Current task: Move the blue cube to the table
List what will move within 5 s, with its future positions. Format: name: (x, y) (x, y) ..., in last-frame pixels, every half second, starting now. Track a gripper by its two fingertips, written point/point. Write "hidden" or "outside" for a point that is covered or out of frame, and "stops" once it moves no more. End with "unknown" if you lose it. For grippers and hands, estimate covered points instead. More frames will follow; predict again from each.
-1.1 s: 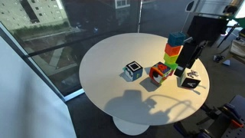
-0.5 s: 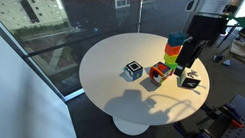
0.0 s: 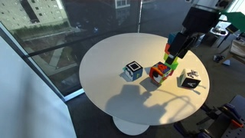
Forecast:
translucent blue cube: (176, 39) (176, 39) (176, 39) (176, 39) (176, 39) (176, 39) (176, 39) (176, 39) (176, 37) (174, 34) (174, 35)
translucent orange cube: (173, 49) (173, 49) (173, 49) (173, 49) (173, 49) (173, 49) (173, 49) (173, 49) (164, 58) (149, 73) (148, 74)
gripper: (180, 58)/(169, 64) (179, 41)/(168, 47) (180, 30)/(167, 36) (185, 25)/(172, 31) (188, 24)/(175, 31) (187, 28)/(173, 35) (187, 32)/(173, 38) (184, 37)/(175, 41) (184, 34)/(175, 37) (182, 31)/(173, 34) (181, 33)/(172, 36)

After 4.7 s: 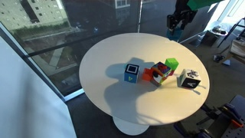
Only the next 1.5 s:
translucent blue cube: (174, 34) (174, 36) (176, 59) (190, 58)

